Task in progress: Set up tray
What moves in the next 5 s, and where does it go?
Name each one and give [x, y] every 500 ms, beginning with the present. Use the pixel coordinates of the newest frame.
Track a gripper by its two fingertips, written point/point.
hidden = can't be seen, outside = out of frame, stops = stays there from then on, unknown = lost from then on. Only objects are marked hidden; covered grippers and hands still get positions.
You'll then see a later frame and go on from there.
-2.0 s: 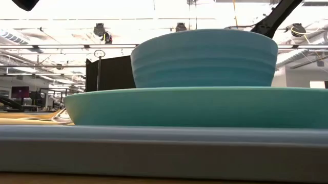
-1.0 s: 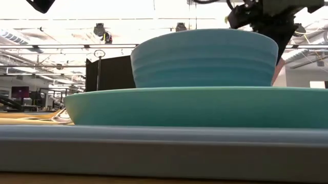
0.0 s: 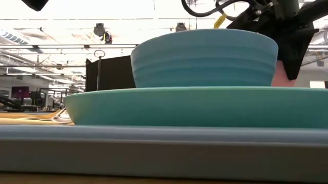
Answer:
pink cup: [272, 89] [256, 90] [257, 90] [260, 90] stops
robot's left gripper: outside outside outside outside outside outside outside [133, 26]/[133, 26] [83, 26]/[83, 26] [70, 39]/[70, 39] [73, 66]/[72, 65]
robot's right gripper: [296, 78]/[295, 78] [286, 74]/[279, 75] [287, 66]/[277, 68] [268, 33]/[262, 39] outside outside outside outside [290, 18]/[290, 18] [280, 17]/[280, 17] [274, 33]/[274, 33]

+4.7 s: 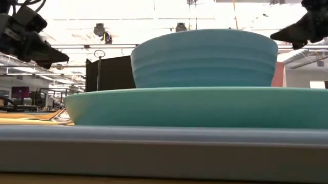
robot's left gripper: [70, 59]/[69, 58] [73, 67]/[72, 67] stops
robot's right gripper: [275, 34]/[275, 34] [277, 36]/[277, 36] [279, 56]/[279, 56] [276, 33]/[276, 33] [276, 33]/[276, 33] outside outside [318, 12]/[318, 12] stops

